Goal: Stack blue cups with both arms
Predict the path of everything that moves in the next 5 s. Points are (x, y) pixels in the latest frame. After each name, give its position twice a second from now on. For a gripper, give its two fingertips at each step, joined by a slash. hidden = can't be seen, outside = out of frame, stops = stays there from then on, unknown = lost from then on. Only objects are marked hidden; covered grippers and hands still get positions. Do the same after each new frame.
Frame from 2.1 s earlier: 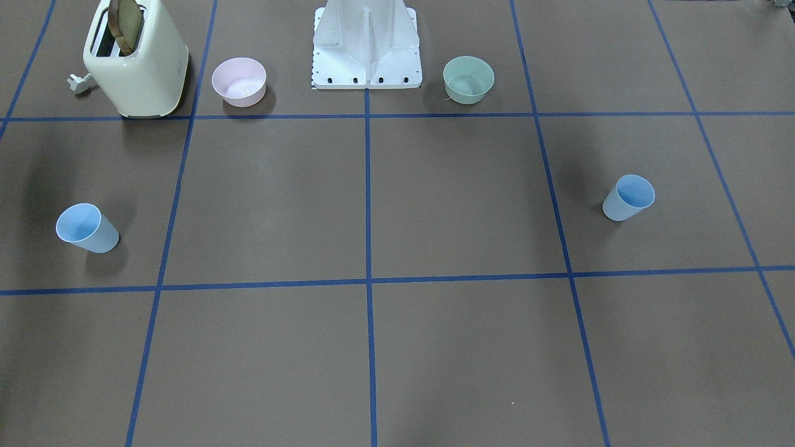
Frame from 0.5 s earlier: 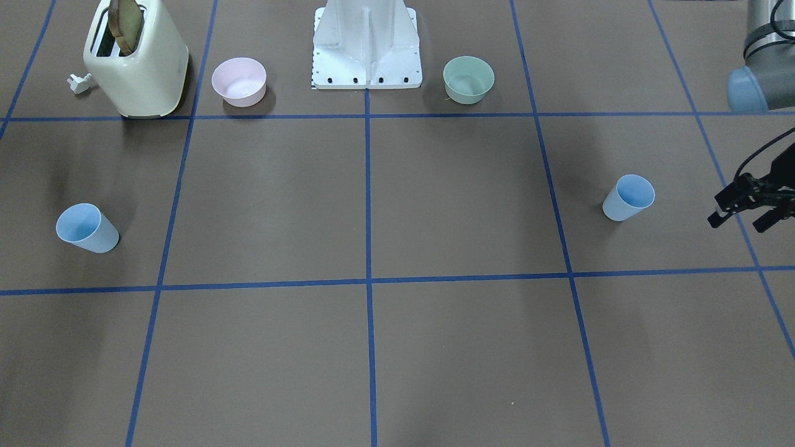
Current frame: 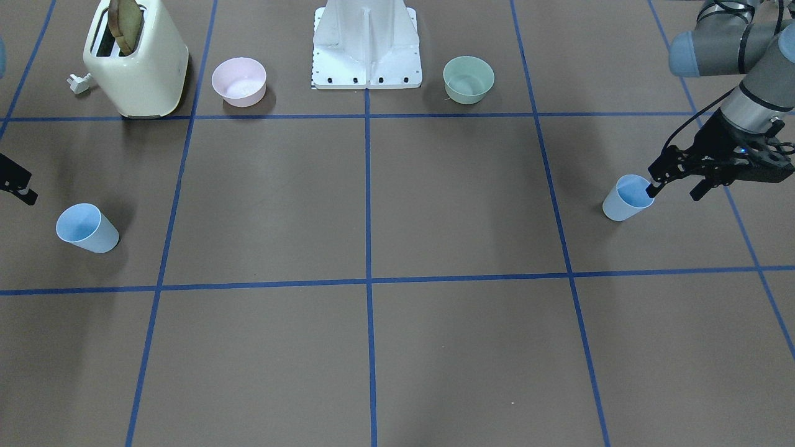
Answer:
light blue cup: (629, 197) (629, 197) (629, 197) (618, 196) (605, 194) (593, 192) (546, 183) (498, 173) (459, 164) (455, 164) (432, 168)
robot's left gripper: (692, 199)/(651, 196) (676, 197)/(635, 195) (673, 196)/(632, 194) (656, 197)/(629, 195) (638, 197)/(636, 197) (613, 196)/(612, 196) (573, 186)/(572, 186) (502, 172)/(501, 172) (478, 165)/(476, 165) (475, 164)/(474, 164) (453, 167)/(451, 167)
robot's right gripper: (31, 201)/outside (40, 199)/outside (44, 200)/outside (44, 200)/outside (45, 201)/outside (55, 214)/(6, 218) (71, 224)/(22, 227) (74, 222)/(25, 226) (75, 218)/(26, 222) (75, 222)/(40, 224) (74, 231)/(71, 231)

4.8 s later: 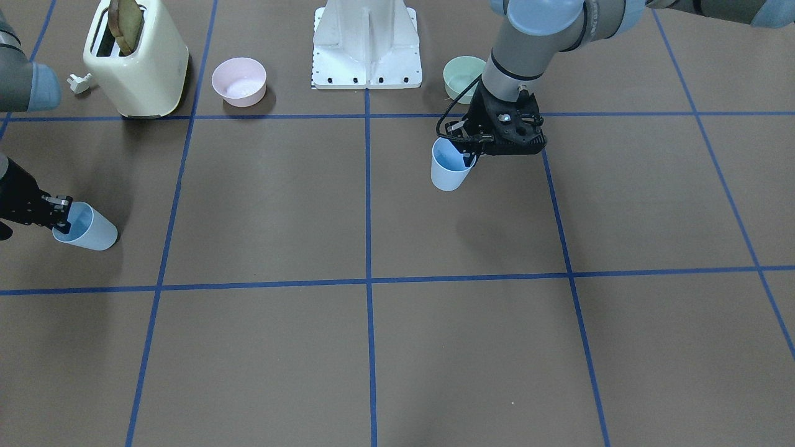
light blue cup: (452, 164) (406, 174) (386, 184) (369, 195) (368, 197) stops
light blue cup: (84, 226) (103, 228) (113, 233) (123, 237) (123, 237) (123, 236) (123, 236) (127, 237) (171, 236) (242, 222) (290, 200)
robot's left gripper: (470, 165)/(469, 165) (425, 172)/(424, 172) (399, 182)/(398, 182) (389, 193)/(388, 193) (390, 197)/(389, 197) (385, 197)/(384, 197) (382, 198)/(380, 198) (390, 194)/(367, 195) (501, 185)/(452, 181) (700, 196)/(645, 182) outside/(746, 170)
robot's right gripper: (67, 228)/(58, 228) (86, 231)/(84, 231) (100, 239)/(98, 239) (106, 241)/(104, 241) (105, 240)/(103, 240) (106, 240)/(103, 240) (106, 240)/(104, 240) (107, 240)/(105, 240) (148, 240)/(146, 240) (240, 222)/(238, 222) (296, 187)/(294, 186)

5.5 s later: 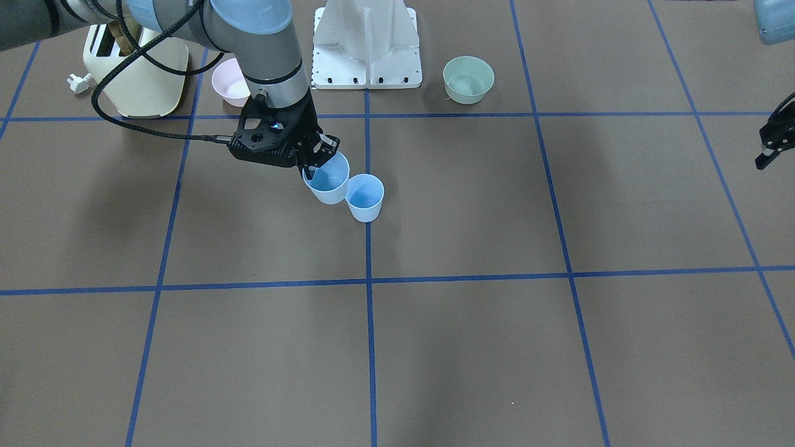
light blue cup: (327, 178) (346, 176) (359, 176) (361, 178) (364, 180) (365, 186) stops
robot's left gripper: outside/(761, 165) outside/(761, 162) outside/(761, 162) outside/(760, 163) outside/(760, 163) outside/(760, 164) outside/(759, 165) outside/(779, 168) outside outside outside
robot's right gripper: (311, 174)/(309, 174) (325, 171)/(323, 171) (342, 173)/(340, 172) (344, 174)/(342, 174) (344, 176)/(342, 176) (346, 179)/(344, 178) (351, 192)/(323, 187) (190, 226)/(128, 225) outside outside outside

